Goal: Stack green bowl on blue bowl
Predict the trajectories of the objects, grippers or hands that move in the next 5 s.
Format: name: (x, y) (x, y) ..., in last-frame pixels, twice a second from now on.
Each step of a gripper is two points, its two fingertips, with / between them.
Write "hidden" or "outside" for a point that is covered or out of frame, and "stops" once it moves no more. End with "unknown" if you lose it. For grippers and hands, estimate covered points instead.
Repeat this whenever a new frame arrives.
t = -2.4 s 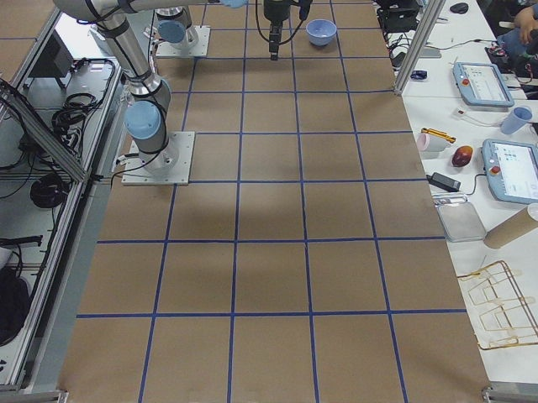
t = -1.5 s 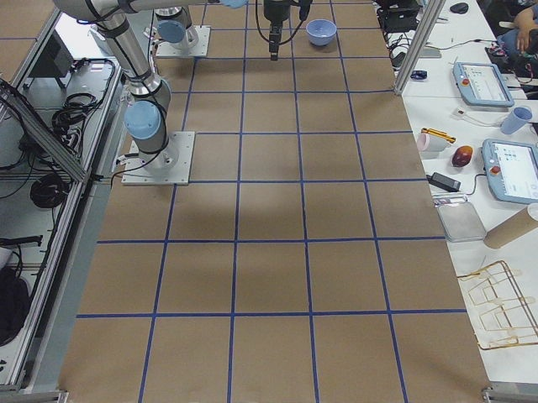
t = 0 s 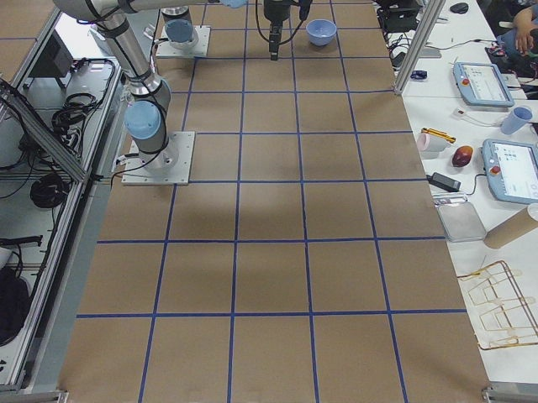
robot's left gripper: outside outside outside outside outside outside outside outside/(268, 1) outside/(266, 3) stops

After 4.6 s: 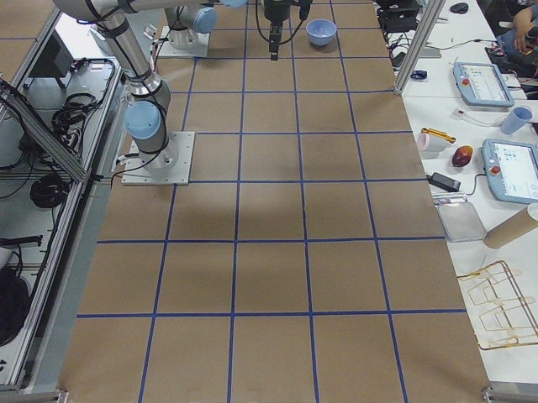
green bowl: hidden hidden hidden hidden hidden hidden hidden (313, 0) (319, 5) (326, 11) (328, 16)
robot's left gripper: (267, 1)/(266, 4) (267, 1)/(267, 2) (267, 1)/(267, 2) outside outside outside outside outside (316, 4)/(317, 5) (321, 14)/(321, 14) (318, 17)/(319, 17)

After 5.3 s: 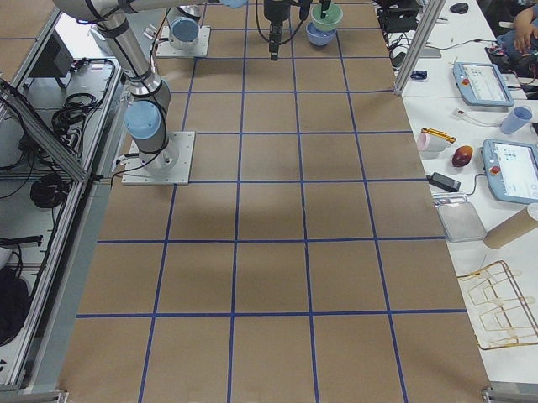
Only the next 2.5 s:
green bowl: (327, 17) (325, 21) (323, 25) stops
robot's left gripper: (317, 18)/(317, 18) (314, 17)/(316, 19) (314, 7)/(318, 11) outside outside outside

